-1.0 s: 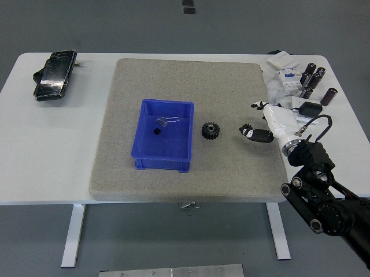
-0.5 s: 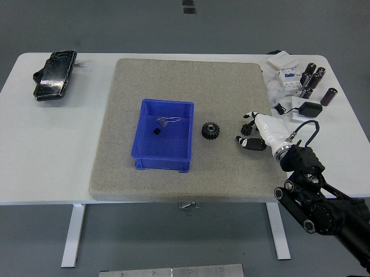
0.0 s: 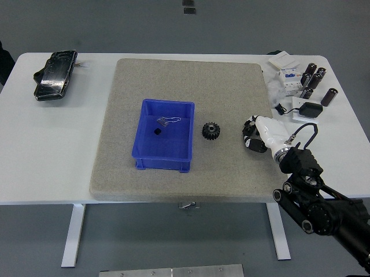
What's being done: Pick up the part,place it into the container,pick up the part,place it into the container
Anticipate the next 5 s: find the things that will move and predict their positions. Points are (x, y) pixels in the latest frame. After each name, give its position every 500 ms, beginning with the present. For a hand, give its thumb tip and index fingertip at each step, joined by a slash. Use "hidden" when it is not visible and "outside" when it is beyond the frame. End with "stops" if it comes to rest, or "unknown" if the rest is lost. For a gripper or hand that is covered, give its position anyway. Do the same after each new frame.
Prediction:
small black gear: (247, 130) (225, 111) (174, 122) (160, 141) (156, 144) (156, 144) (156, 144) (156, 144) (156, 144) (156, 144) (159, 145)
large black gear: (210, 130) (210, 130) hidden hidden (223, 134) (223, 134) (222, 134) (217, 129) (189, 111) (161, 128) (148, 139)
white and black robot hand: (245, 137)/(246, 123) (223, 118)/(222, 104) (175, 127)/(169, 104) (176, 128)/(176, 95) (202, 124)/(212, 90) (216, 142)/(224, 110) (213, 145)/(220, 117) (212, 139)/(213, 119) (187, 124)/(186, 99) (162, 136)/(165, 107) (167, 126)/(177, 97)
human hand on the right: outside outside (178, 72)/(185, 77) (203, 107)/(216, 112) (138, 56)/(151, 57) (60, 21)/(69, 26) outside outside outside outside outside

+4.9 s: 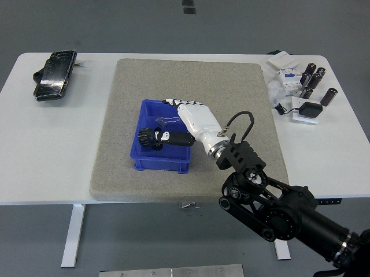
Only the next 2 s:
small black gear: (157, 145) (168, 147) stops
large black gear: (147, 137) (150, 147) stops
white and black robot hand: (155, 134)/(163, 102) (214, 93)/(232, 77) (270, 92)/(285, 83) (295, 88)/(305, 78) (308, 86)/(320, 77)

